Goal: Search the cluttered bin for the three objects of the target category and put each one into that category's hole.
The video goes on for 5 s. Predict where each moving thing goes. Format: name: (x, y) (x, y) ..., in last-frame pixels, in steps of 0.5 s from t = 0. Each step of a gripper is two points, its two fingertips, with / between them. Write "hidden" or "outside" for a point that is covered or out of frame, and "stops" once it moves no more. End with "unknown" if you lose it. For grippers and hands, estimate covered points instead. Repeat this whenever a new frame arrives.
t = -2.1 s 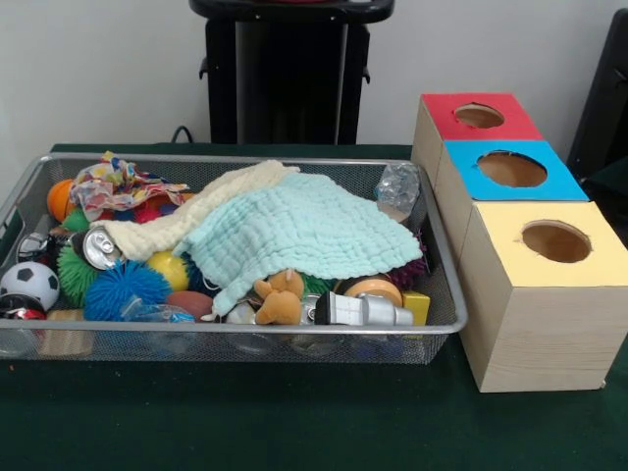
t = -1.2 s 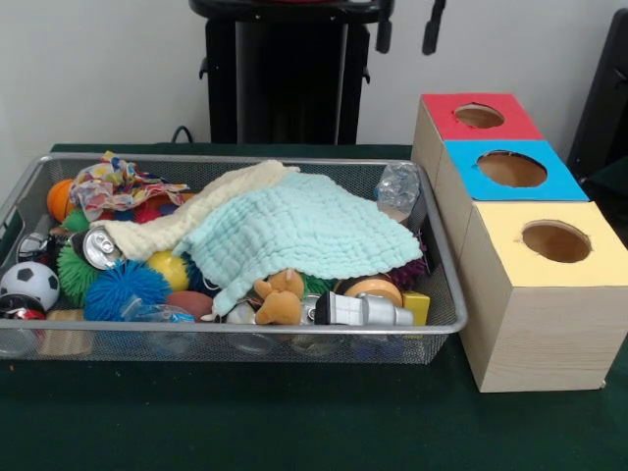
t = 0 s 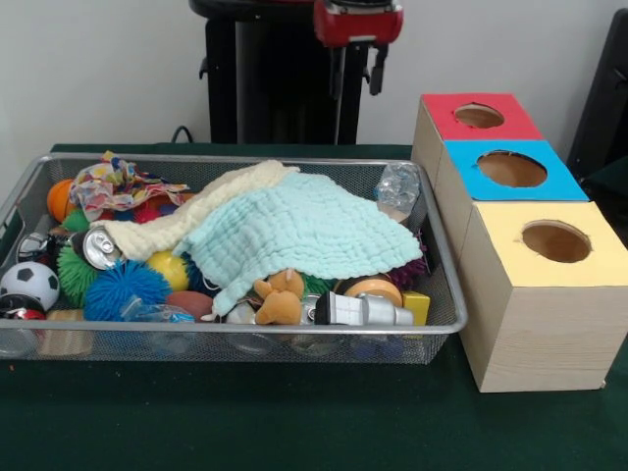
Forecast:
gripper: (373, 96)/(345, 99) (412, 108)/(388, 113) (393, 123)/(370, 129) (387, 126)/(365, 132) (384, 106)/(360, 111) (386, 93)/(361, 97) (413, 115)/(390, 121) (409, 125)/(387, 131) (405, 129)/(383, 136) (387, 127)/(362, 132) (363, 131)/(336, 136)

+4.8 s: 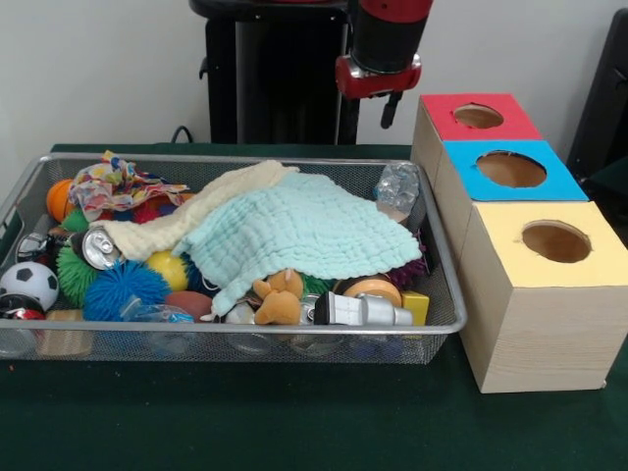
crushed clear plastic bottle with blue label: (395, 191) (395, 191) (395, 191) (395, 191) (395, 191) (395, 191) (395, 191) (395, 191) (394, 187) (384, 183) (357, 178)
gripper: (378, 128)/(353, 133) (363, 127)/(335, 131) (383, 117)/(354, 123) (407, 116)/(379, 123) (443, 154)/(414, 161) (449, 180)/(419, 188) (404, 206)/(374, 213) (378, 206)/(352, 213) (401, 189)/(377, 196) (408, 187)/(387, 193) (385, 203)/(363, 209)

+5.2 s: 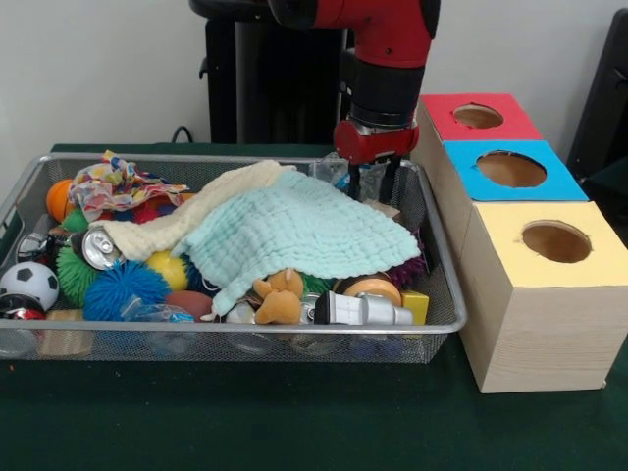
crushed clear plastic bottle with blue label: (348, 177) (324, 172) (330, 170) (333, 170) (335, 170) (339, 171) (346, 174) stops
gripper: (378, 202)/(356, 209) (354, 196)/(330, 201) (358, 150)/(329, 154) (374, 125)/(344, 129) (381, 137)/(354, 143) (416, 146)/(395, 157) (427, 130)/(416, 147) (402, 114)/(399, 132) (375, 129)/(375, 146) (390, 134)/(393, 151) (371, 136)/(372, 153)

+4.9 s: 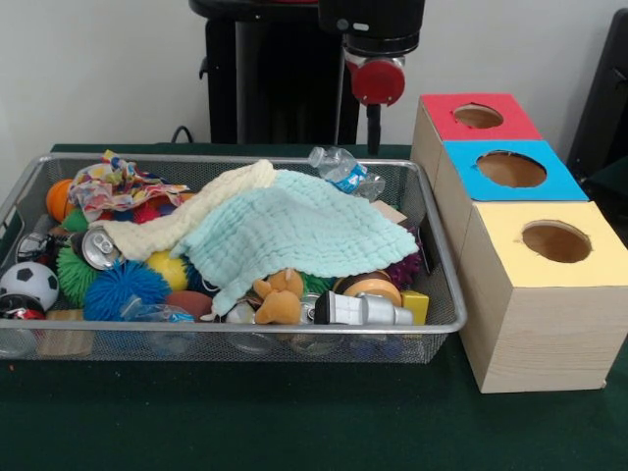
gripper: (376, 135)/(378, 152) (349, 142)/(346, 159) (338, 154)/(334, 170) (351, 162)/(348, 180) (351, 156)/(349, 173) (323, 147)/(319, 163) (312, 146)/(307, 162) (328, 136)/(326, 153) (347, 130)/(347, 146) (349, 136)/(349, 152) (334, 149)/(334, 164)

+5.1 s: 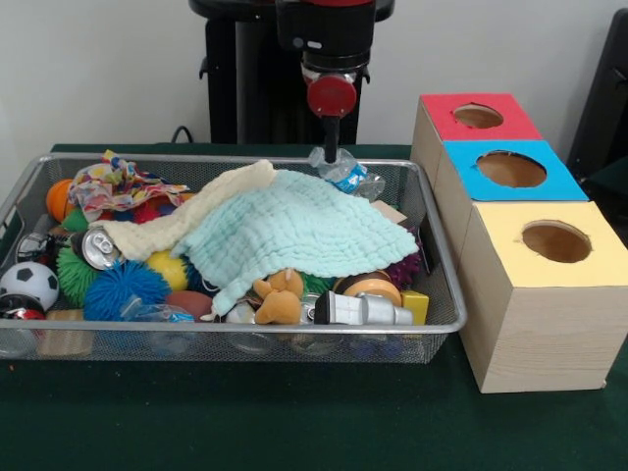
crushed clear plastic bottle with blue label: (346, 174) (354, 179) (357, 181) (363, 179) (367, 182) (368, 183) (368, 183) (372, 184) (361, 188) (351, 187) (351, 187)
gripper: (334, 149)/(334, 164) (334, 166)/(335, 181) (334, 166)/(335, 180) (335, 164)/(336, 179) (336, 147)/(329, 162) (350, 140)/(343, 156) (379, 146)/(375, 162) (391, 160)/(389, 176) (370, 165)/(366, 181) (338, 160)/(331, 176) (329, 156)/(322, 172)

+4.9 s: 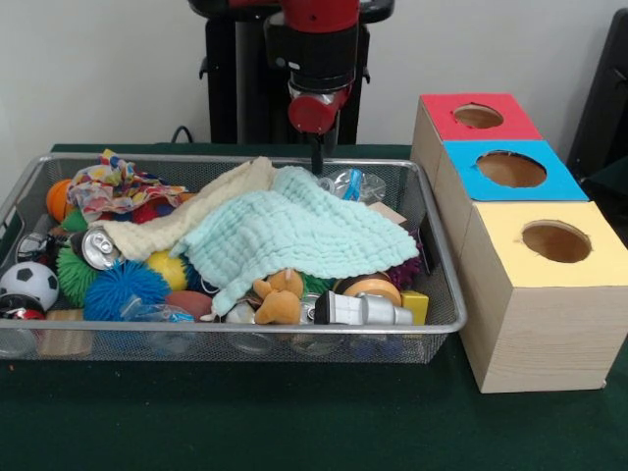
gripper: (329, 156)/(322, 172) (361, 142)/(352, 157) (392, 133)/(383, 149) (396, 137)/(387, 153) (405, 138)/(400, 154) (420, 148)/(420, 165) (423, 167)/(425, 184) (403, 168)/(404, 187) (383, 159)/(386, 179) (408, 170)/(417, 187) (414, 178)/(424, 194)

